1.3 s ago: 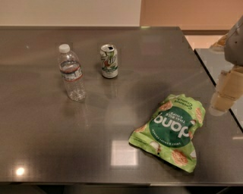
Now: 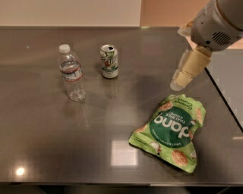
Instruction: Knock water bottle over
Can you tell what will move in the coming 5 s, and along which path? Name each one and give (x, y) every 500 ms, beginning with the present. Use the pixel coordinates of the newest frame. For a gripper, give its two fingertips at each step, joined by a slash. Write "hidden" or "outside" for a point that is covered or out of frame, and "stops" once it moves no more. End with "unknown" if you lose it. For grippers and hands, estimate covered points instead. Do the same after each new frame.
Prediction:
clear plastic water bottle: (72, 74) (72, 74) (72, 74) (72, 74) (72, 74) (72, 74) (72, 74) (72, 74) (72, 72) (76, 71) (88, 70)
robot gripper with tan fingers: (175, 88)/(179, 32) (150, 84)/(158, 33) (126, 81)/(136, 34) (105, 80)/(118, 36) (92, 81)/(105, 37) (76, 82)/(90, 38) (66, 83)/(80, 41) (62, 83)/(74, 45) (63, 76)/(72, 51) (68, 71)/(74, 54) (79, 70)/(86, 52)

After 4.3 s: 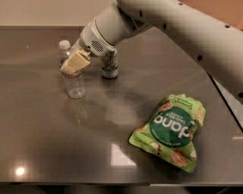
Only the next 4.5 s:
clear plastic water bottle: (72, 71) (84, 70) (96, 69) (108, 74) (121, 78) (129, 82) (128, 85) (127, 87) (124, 88) (120, 87)
robot gripper with tan fingers: (64, 71)/(71, 55) (75, 70)/(82, 53) (87, 69)/(93, 50) (100, 75)/(104, 57) (113, 82)/(115, 63) (121, 87)/(121, 69) (121, 91)/(119, 73) (121, 95)/(117, 75) (121, 101)/(113, 72) (123, 107)/(111, 69)

